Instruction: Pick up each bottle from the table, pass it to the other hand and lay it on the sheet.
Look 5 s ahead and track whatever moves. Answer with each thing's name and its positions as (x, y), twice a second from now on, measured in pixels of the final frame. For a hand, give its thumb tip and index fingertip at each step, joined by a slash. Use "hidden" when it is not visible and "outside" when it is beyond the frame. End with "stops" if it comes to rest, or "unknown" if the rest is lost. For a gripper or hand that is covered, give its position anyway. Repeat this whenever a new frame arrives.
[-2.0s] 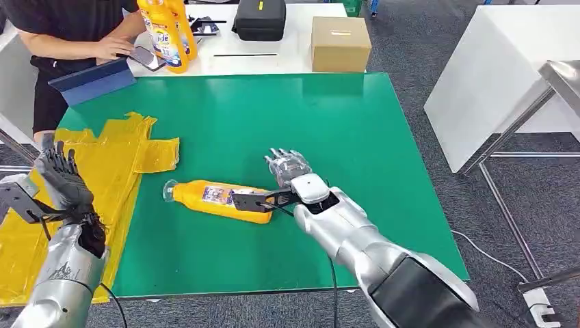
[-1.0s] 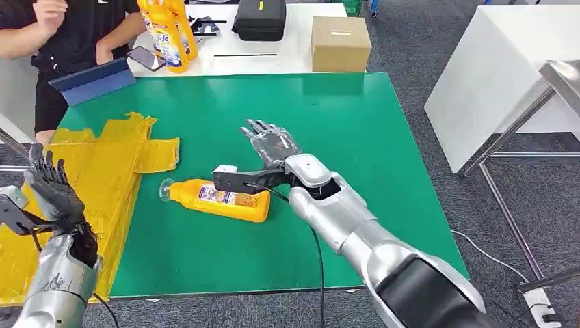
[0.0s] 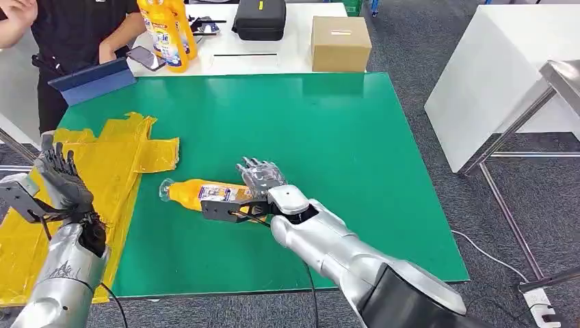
orange detergent bottle: (217, 199) (217, 199) (217, 198) (222, 197) (223, 197) (230, 194) (230, 194) (227, 196) (218, 195) stops
left robot hand: (47, 138)/(60, 143) (47, 140)/(59, 145) (48, 140)/(61, 145) (47, 143)/(60, 149) (48, 145)/(61, 150) (40, 144)/(53, 150) (31, 154)/(46, 158) (9, 184)/(24, 185) (1, 215)/(13, 209) (8, 193)/(19, 192) (28, 156)/(43, 161)
right robot hand: (236, 204)/(237, 165) (238, 210)/(239, 178) (244, 215)/(247, 184) (247, 217)/(253, 185) (251, 217)/(254, 186) (274, 216)/(281, 190) (287, 212)/(293, 186) (261, 203)/(268, 169) (232, 160)/(240, 115) (230, 146)/(242, 100) (222, 164)/(241, 121)
human hand on the left: (32, 13)/(25, 5) (43, 109)/(30, 119) (55, 120)/(38, 134) (54, 121)/(37, 136) (54, 121)/(37, 136) (54, 121)/(37, 136) (54, 121)/(37, 137) (54, 121)/(37, 136) outside (23, 11)/(36, 28) (63, 71)/(73, 92)

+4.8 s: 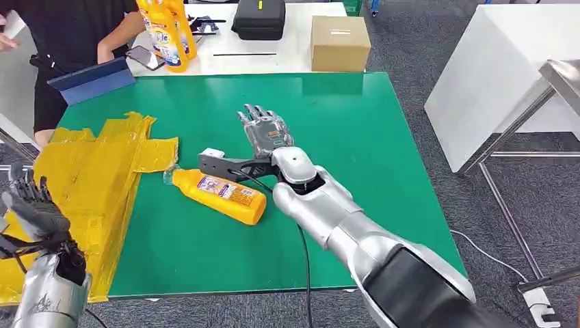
orange detergent bottle: (217, 195) (215, 195) (228, 203) (230, 199) (230, 199) (234, 199) (236, 200) (238, 200) (240, 200) (241, 200) (247, 187)
left robot hand: (15, 166)/(30, 170) (48, 140)/(62, 146) (53, 138)/(65, 143) (53, 133)/(65, 139) (55, 128)/(67, 134) (55, 126)/(68, 132) (57, 130)/(70, 136) stops
right robot hand: (220, 159)/(238, 112) (224, 173)/(244, 134) (217, 192)/(231, 155) (218, 205)/(229, 165) (225, 208)/(239, 169) (233, 212)/(246, 177) (239, 215)/(250, 181) (245, 217)/(255, 186) (249, 218)/(258, 188) (250, 218)/(259, 188) (256, 207)/(266, 175)
human hand on the left: (5, 22)/(19, 44) (150, 145)/(155, 164) (139, 114)/(143, 125) (24, 49)/(23, 66) (58, 113)/(41, 125) stops

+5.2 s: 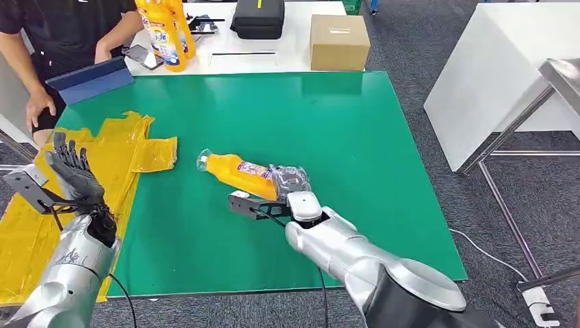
orange detergent bottle: (251, 178) (239, 154) (217, 136) (191, 134) (180, 146) (178, 159) (168, 171) (157, 184) (148, 193) (148, 187) (147, 182)
left robot hand: (59, 135)/(72, 140) (80, 139)/(92, 144) (103, 140)/(115, 145) (136, 150)/(133, 140) (163, 170)/(137, 141) (165, 177)/(141, 154) (161, 182)/(141, 159) (156, 187)/(140, 161) (152, 189)/(140, 162) (153, 183)/(142, 154) (153, 178)/(142, 149)
right robot hand: (260, 200)/(270, 167) (253, 183)/(260, 144) (235, 171)/(243, 127) (211, 171)/(221, 126) (204, 183)/(213, 137) (202, 198)/(209, 150) (196, 210)/(201, 160) (191, 222)/(192, 170) (184, 231)/(184, 178) (176, 234)/(182, 174) (167, 230)/(178, 169)

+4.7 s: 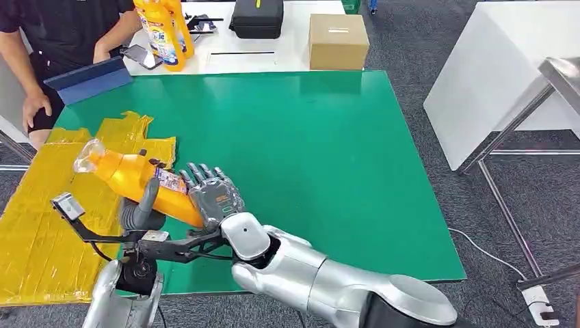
orange detergent bottle: (149, 185) (146, 180) (141, 175) (126, 174) (102, 172) (79, 166) (74, 170) (82, 180) (93, 199) (102, 210) (111, 215)
left robot hand: (154, 180)/(143, 151) (153, 177)/(141, 147) (147, 174)/(135, 142) (125, 169)/(112, 141) (96, 162)/(83, 141) (79, 156)/(64, 138) (101, 176)/(88, 137) (118, 193)/(110, 148) (126, 212)/(123, 169) (116, 217)/(108, 176) (95, 210)/(80, 173)
right robot hand: (172, 235)/(181, 172) (164, 226)/(176, 166) (167, 196)/(185, 136) (207, 149)/(238, 79) (244, 131)/(281, 54) (251, 140)/(284, 67) (243, 145)/(271, 75) (239, 148)/(264, 80) (239, 154)/(261, 86) (239, 159)/(259, 93) (240, 162)/(258, 99)
human hand on the left: (51, 114)/(33, 126) (51, 114)/(33, 126) (51, 114)/(33, 126) (51, 114)/(33, 126) (50, 114)/(32, 126) (49, 115)/(31, 127) (49, 115)/(31, 127) (49, 115)/(31, 127) (49, 115)/(31, 127) (55, 124)/(37, 136) (64, 138)/(48, 152)

